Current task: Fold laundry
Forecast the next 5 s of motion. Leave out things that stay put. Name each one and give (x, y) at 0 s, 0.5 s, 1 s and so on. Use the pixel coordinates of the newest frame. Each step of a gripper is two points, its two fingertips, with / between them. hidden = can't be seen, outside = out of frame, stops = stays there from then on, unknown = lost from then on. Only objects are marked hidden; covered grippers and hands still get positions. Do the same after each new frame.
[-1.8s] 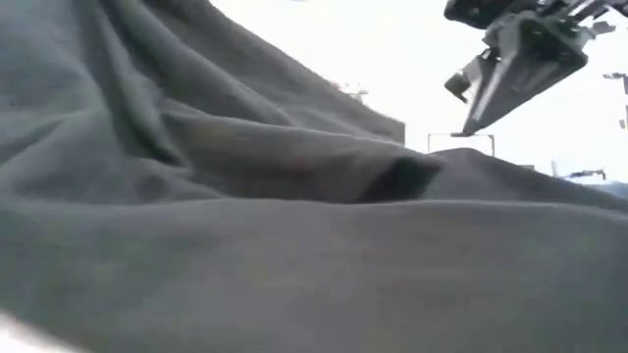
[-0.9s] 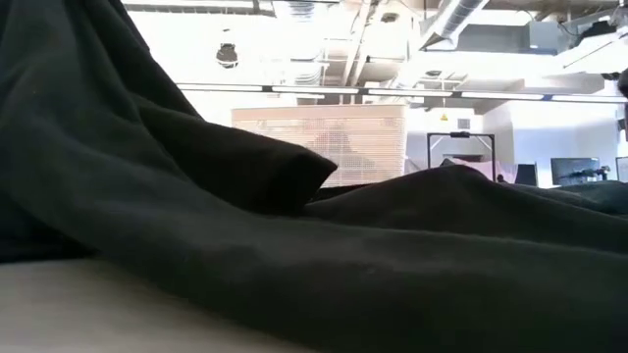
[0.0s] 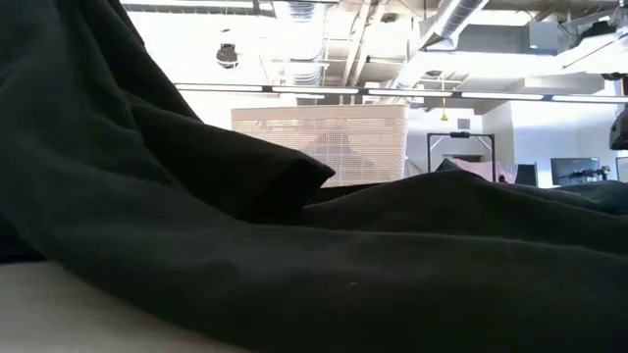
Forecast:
black shirt: (280, 216) (298, 154) (304, 120) (292, 126) (303, 154) (309, 143) (297, 189) (299, 214) (316, 187) (310, 173) (304, 178)
robot's left gripper: outside outside outside outside outside outside outside (105, 2)/(105, 2) (91, 12)/(91, 12) outside outside
robot's right gripper: outside outside outside outside (542, 124)/(542, 125) outside (486, 112)/(486, 113) (520, 30)/(519, 32) outside outside (533, 0)/(533, 2)

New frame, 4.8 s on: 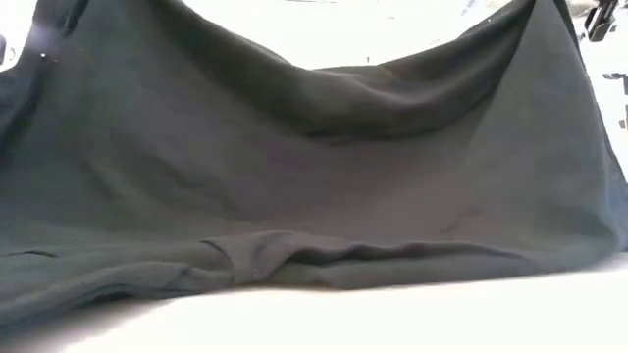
black shirt: (304, 167) (304, 196) (280, 132) (280, 172) (286, 172) (289, 176) (303, 189) (328, 203) (320, 193) (303, 155) (280, 163)
robot's left gripper: outside outside outside outside outside (192, 53)/(192, 53) (158, 109)/(158, 109) (48, 235)/(48, 235) (204, 86)/(204, 86) outside (150, 27)/(150, 28)
robot's right gripper: outside (495, 23)/(496, 24) outside/(545, 1) (520, 62)/(520, 62) (538, 53)/(539, 54) (548, 55)/(549, 55) (547, 55)/(548, 55) (546, 55)/(547, 56) (547, 57)/(548, 57) (547, 57)/(548, 57) (544, 52)/(545, 53)

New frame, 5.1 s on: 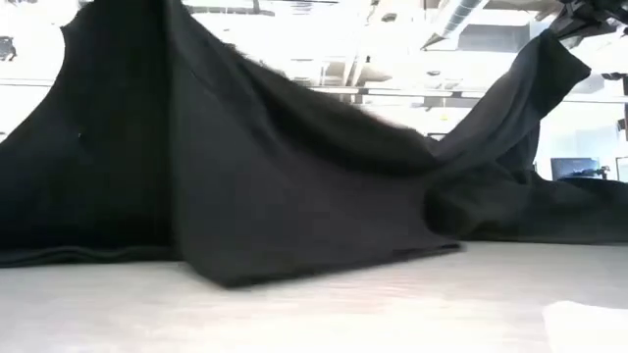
black shirt: (275, 167) (270, 137) (288, 121) (306, 125) (310, 180) (289, 197) (288, 217) (289, 221) (293, 213) (290, 224) (289, 232)
robot's left gripper: outside outside outside outside outside outside (133, 97)/(133, 97) (134, 116)/(134, 116) (136, 86)/(145, 89) (139, 76)/(147, 80) (143, 108)/(148, 105)
robot's right gripper: (543, 51)/(544, 51) (524, 19)/(524, 21) outside outside outside (496, 99)/(497, 99) (506, 143)/(507, 143) (512, 152)/(515, 151) (506, 123)/(523, 118) (524, 105)/(541, 99) (501, 104)/(515, 107)

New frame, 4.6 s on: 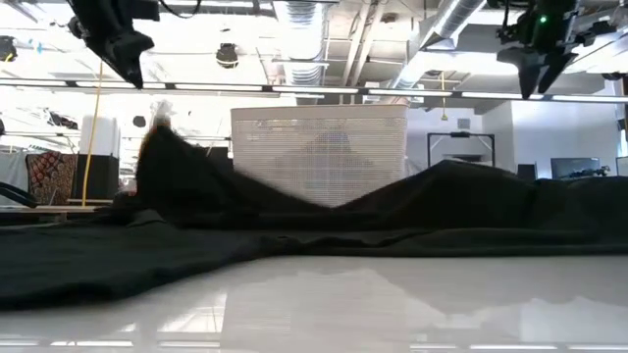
black shirt: (289, 227) (289, 233) (296, 236) (303, 238) (307, 247) (311, 255) (314, 259) (317, 263) (320, 260) (322, 252) (324, 249)
robot's left gripper: (138, 81)/(144, 86) (162, 99)/(162, 89) (88, 189)/(69, 185) outside outside outside outside (179, 137)/(179, 136) (191, 202)/(190, 199) (172, 228)/(172, 228) (146, 223)/(146, 223)
robot's right gripper: (527, 107)/(544, 100) (487, 91)/(498, 99) (452, 96)/(447, 112) (493, 272)/(492, 271) outside (498, 82)/(498, 83) (530, 148)/(525, 151) (492, 143)/(488, 147) (488, 162)/(482, 168) (531, 179)/(520, 185) outside

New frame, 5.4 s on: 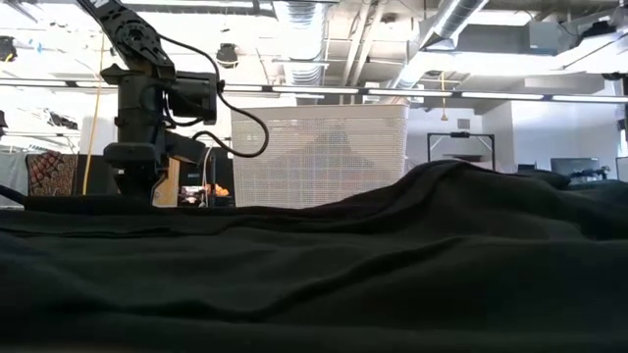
black shirt: (324, 267) (324, 267) (324, 267) (324, 267) (324, 267) (324, 267) (324, 267) (324, 267) (322, 261) (322, 259) (313, 242)
robot's left gripper: (120, 234)/(120, 234) (161, 204)/(161, 204) (173, 165)/(170, 164) (173, 163)/(167, 161) (173, 162)/(167, 161) (129, 165)/(111, 159) (85, 197)/(60, 194) (37, 244)/(3, 250) (23, 233)/(4, 235) (14, 228)/(14, 228) (76, 157)/(76, 157)
robot's right gripper: outside (576, 144)/(561, 151) (532, 172)/(525, 168) (520, 160)/(510, 156) (563, 200)/(545, 189) (559, 213)/(547, 205) (553, 209)/(552, 208) (554, 209)/(552, 208) (558, 208)/(556, 207) (564, 203)/(563, 202) (552, 159)/(551, 158)

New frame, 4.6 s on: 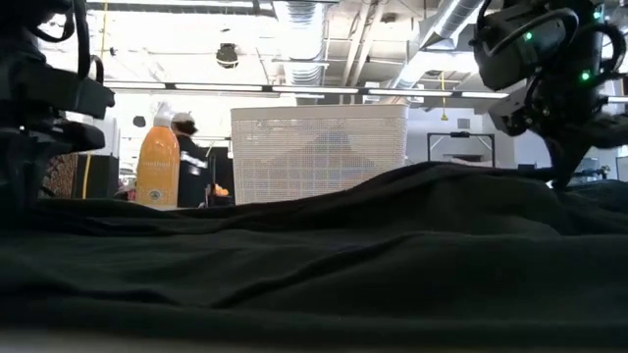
black shirt: (322, 259) (311, 237) (299, 216) (308, 234) (314, 248) (318, 254) (322, 258) (322, 258) (326, 260) (328, 266) (328, 267)
robot's left gripper: (15, 222)/(14, 222) (109, 133)/(109, 133) outside (87, 71)/(87, 71) (56, 133)/(51, 131) (73, 112)/(57, 100) (81, 107)/(66, 95) (83, 104)/(68, 92) (67, 130)/(54, 121) (60, 131)/(47, 122) (47, 130)/(33, 118)
robot's right gripper: (569, 193)/(568, 192) (540, 153)/(538, 152) (522, 145)/(521, 145) (574, 147)/(572, 148) (585, 144)/(575, 147) outside (616, 234)/(624, 236) (603, 249)/(605, 250) outside outside outside

